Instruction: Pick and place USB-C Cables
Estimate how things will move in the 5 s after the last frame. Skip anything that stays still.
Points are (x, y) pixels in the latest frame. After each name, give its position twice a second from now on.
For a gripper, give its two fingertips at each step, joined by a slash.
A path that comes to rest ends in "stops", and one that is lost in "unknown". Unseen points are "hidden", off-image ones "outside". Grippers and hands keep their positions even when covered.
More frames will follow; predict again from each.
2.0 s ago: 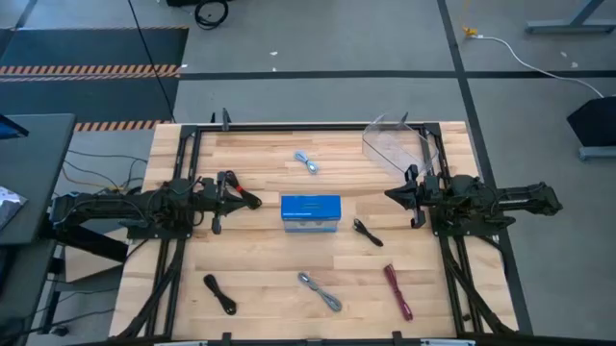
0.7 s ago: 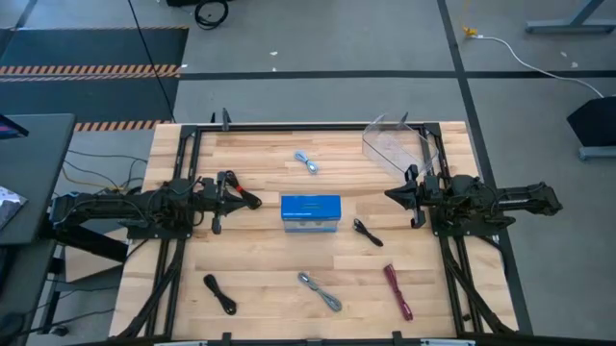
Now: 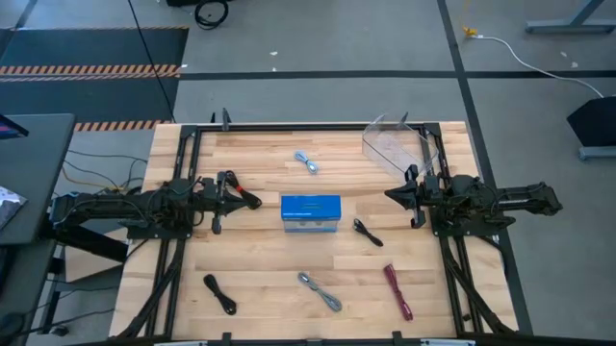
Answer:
robot's left gripper: (249, 202)/(249, 204) (249, 202)/(249, 204) (249, 202)/(249, 204) (249, 201)/(249, 202) (248, 197)/(248, 198) (245, 187)/(245, 188) (249, 194)/(249, 196) stops
robot's right gripper: (385, 193)/(385, 192) (385, 193)/(385, 192) (385, 193)/(385, 192) (386, 192)/(385, 191) (388, 187)/(387, 186) (377, 193)/(376, 179) (362, 223)/(364, 209) (368, 240)/(371, 227) (368, 237)/(372, 225) (371, 235)/(372, 230) (377, 233)/(378, 230)

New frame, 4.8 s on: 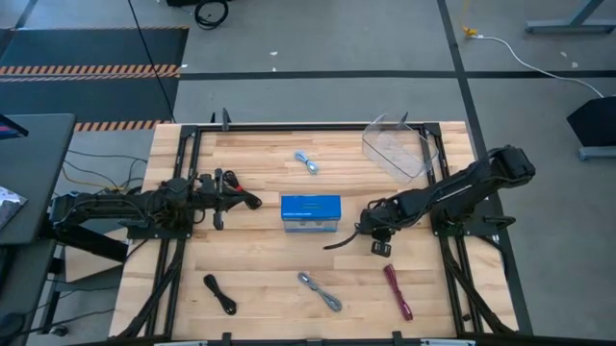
robot's right gripper: (374, 237)/(374, 234) (382, 216)/(383, 213) (382, 160)/(384, 157) (394, 145)/(396, 143) (397, 149)/(399, 146) (396, 149)/(399, 146) (396, 153)/(401, 147) (390, 167)/(396, 161) (392, 217)/(397, 211) (386, 259)/(392, 253) (398, 287)/(405, 281)

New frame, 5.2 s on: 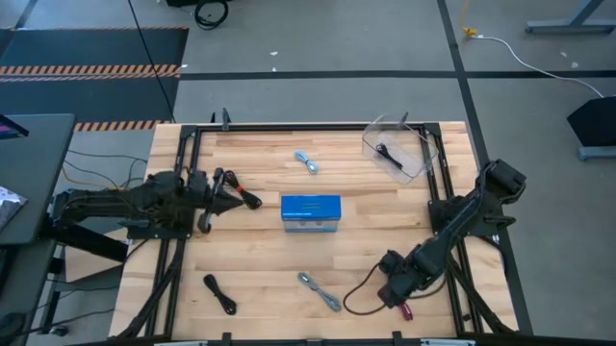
maroon cable: (398, 292) (398, 292) (401, 291) (410, 267) hidden (402, 167) (397, 150) (395, 141) (389, 141) (381, 141) (379, 140)
robot's left gripper: (245, 203)/(244, 204) (249, 210)/(249, 211) (249, 209)/(249, 210) (249, 208)/(249, 209) (249, 202)/(249, 203) (249, 192)/(249, 193) (244, 169)/(245, 171) (252, 164)/(252, 165) stops
robot's right gripper: (398, 294)/(405, 287) (394, 290)/(401, 285) (398, 285)/(403, 280) (398, 270)/(399, 270) (394, 221)/(394, 220) (396, 172)/(396, 172) (382, 141)/(383, 140) (389, 138)/(390, 137) (388, 139)/(391, 136) (386, 141)/(389, 138) (379, 144)/(381, 141)

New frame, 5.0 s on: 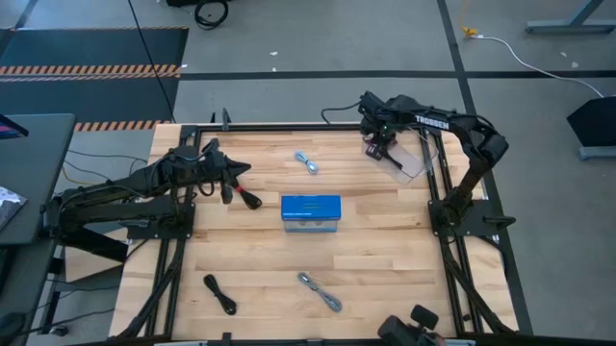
maroon cable: (379, 140) (379, 139) (388, 145) (398, 149) (391, 151) stops
black cable with red tie: (243, 190) (243, 190) (243, 190) (243, 190) (243, 190) (243, 190) (243, 190) (243, 190) (243, 190) (244, 187) (249, 177)
robot's left gripper: (251, 166)/(251, 167) (251, 166)/(251, 167) (251, 166)/(251, 167) (251, 166)/(251, 167) (251, 166)/(251, 167) (251, 165)/(251, 167) (250, 168)/(250, 170) (249, 179)/(250, 187) (243, 188)/(243, 200) (247, 190)/(246, 201) (252, 189)/(253, 193)
robot's right gripper: (379, 144)/(381, 141) (375, 144)/(377, 141) (385, 144)/(385, 144) (397, 148)/(397, 148) (391, 149)/(397, 142) (371, 133)/(377, 125) (344, 146)/(348, 138) (344, 143)/(348, 134) (346, 145)/(349, 135) (354, 150)/(357, 140) (355, 150)/(357, 141)

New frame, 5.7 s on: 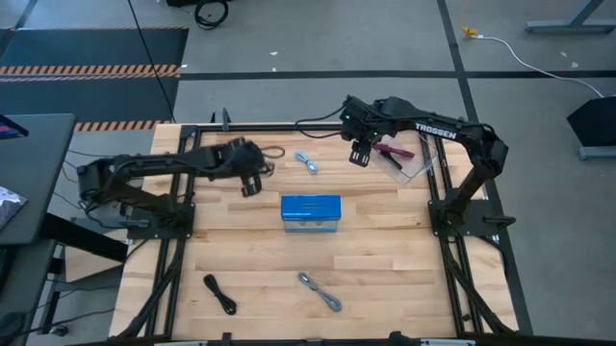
black cable with red tie: (256, 164) (282, 136) (295, 127) (298, 124) (303, 126) (302, 120) (343, 129) (383, 139) (395, 150) (390, 157) (390, 159)
robot's left gripper: (257, 165)/(257, 165) (288, 126)/(288, 127) (294, 119)/(294, 120) (294, 119)/(294, 120) (301, 122)/(301, 123) (297, 121)/(297, 128) (287, 132)/(288, 140) (276, 139)/(278, 147) (274, 141)/(276, 149) (268, 148)/(269, 156) (255, 157)/(258, 164)
robot's right gripper: (357, 149)/(360, 140) (334, 126)/(337, 116) (312, 127)/(313, 115) (303, 133)/(303, 120) (293, 131)/(293, 119) (301, 121)/(301, 117) (365, 113)/(367, 110) (393, 141)/(395, 138) (396, 150)/(401, 145) (395, 151)/(404, 143) (377, 141)/(384, 132)

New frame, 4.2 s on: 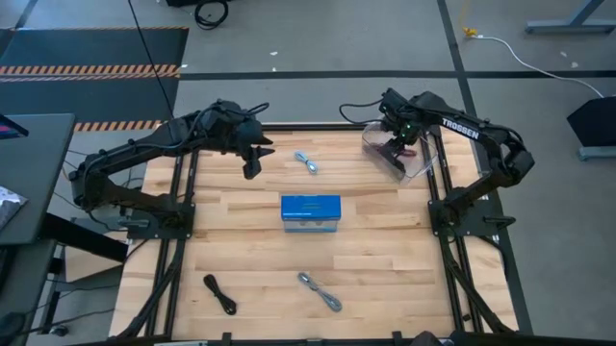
robot's left gripper: (272, 144)/(274, 151) (260, 150)/(262, 157) (253, 162)/(256, 169) (246, 213)/(247, 220) (251, 257)/(250, 266) (250, 274)/(250, 283) (238, 292)/(237, 301) (220, 287)/(218, 296) (204, 294)/(201, 302) (203, 284)/(194, 302) (221, 285)/(212, 298)
robot's right gripper: (395, 151)/(403, 144) (395, 147)/(404, 139) (368, 152)/(373, 143) (358, 203)/(360, 190) (358, 246)/(359, 232) (364, 265)/(365, 250) (360, 276)/(361, 261) (360, 280)/(361, 266) stops

